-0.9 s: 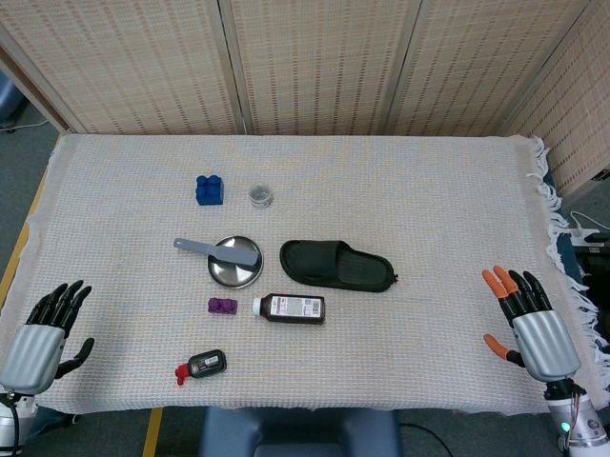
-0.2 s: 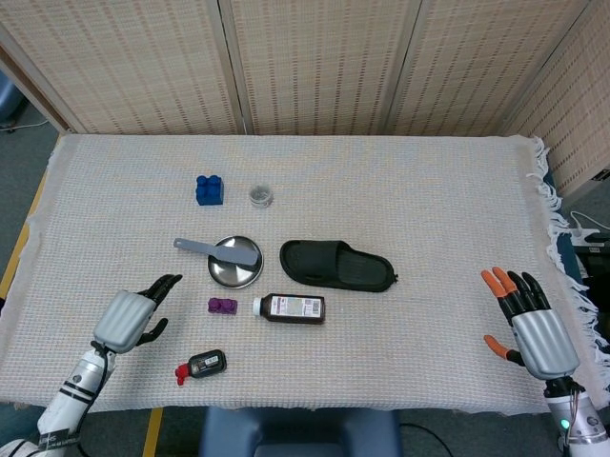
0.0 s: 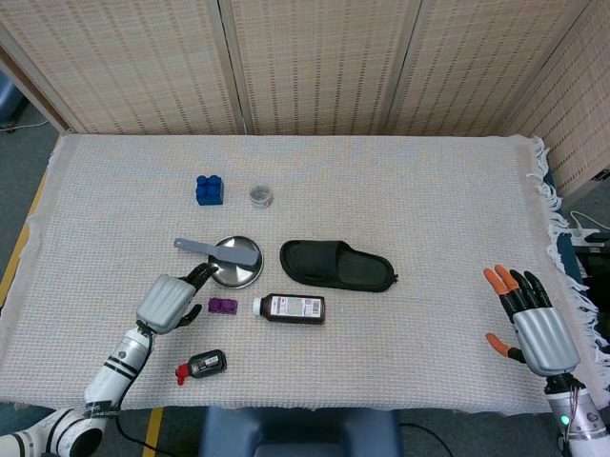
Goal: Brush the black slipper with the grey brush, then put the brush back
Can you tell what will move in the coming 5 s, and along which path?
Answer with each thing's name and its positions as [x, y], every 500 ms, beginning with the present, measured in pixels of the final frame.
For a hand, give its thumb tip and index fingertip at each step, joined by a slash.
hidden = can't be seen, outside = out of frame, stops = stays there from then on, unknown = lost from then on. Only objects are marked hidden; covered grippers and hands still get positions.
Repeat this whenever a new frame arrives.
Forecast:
grey brush: [217, 251] [217, 251] [217, 251] [218, 252] [221, 255] [234, 255] [258, 258] [287, 263] [290, 258] [293, 260] [289, 257]
left robot hand: [199, 306]/[217, 268] [230, 280]/[245, 248] [234, 272]/[247, 245] [229, 265]/[240, 247] [235, 268]/[244, 248] [251, 268]/[260, 243] [273, 272]/[281, 249] [301, 277]/[308, 254] [303, 272]/[310, 248] stops
right robot hand: [488, 334]/[486, 270] [494, 337]/[493, 271] [495, 340]/[494, 274] [494, 340]/[491, 275] [473, 339]/[463, 277] [420, 325]/[395, 283] [394, 317]/[363, 284] [388, 317]/[357, 283] stops

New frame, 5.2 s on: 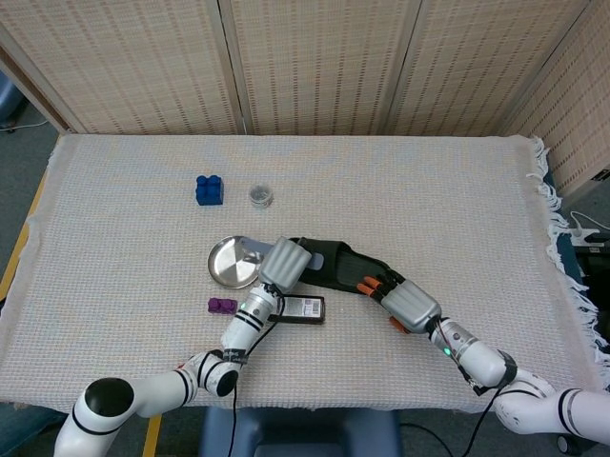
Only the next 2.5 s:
grey brush: [282, 252] [278, 258] [229, 252] [220, 251] stops
left robot hand: [297, 267]/[305, 243] [292, 272]/[301, 248] [256, 269]/[262, 247] [250, 272]/[257, 252] [248, 275]/[255, 245] [181, 313]/[184, 266]
right robot hand: [391, 318]/[358, 286] [392, 313]/[358, 275] [397, 312]/[362, 273] [398, 311]/[362, 271] [412, 316]/[378, 272] [486, 344]/[471, 288]

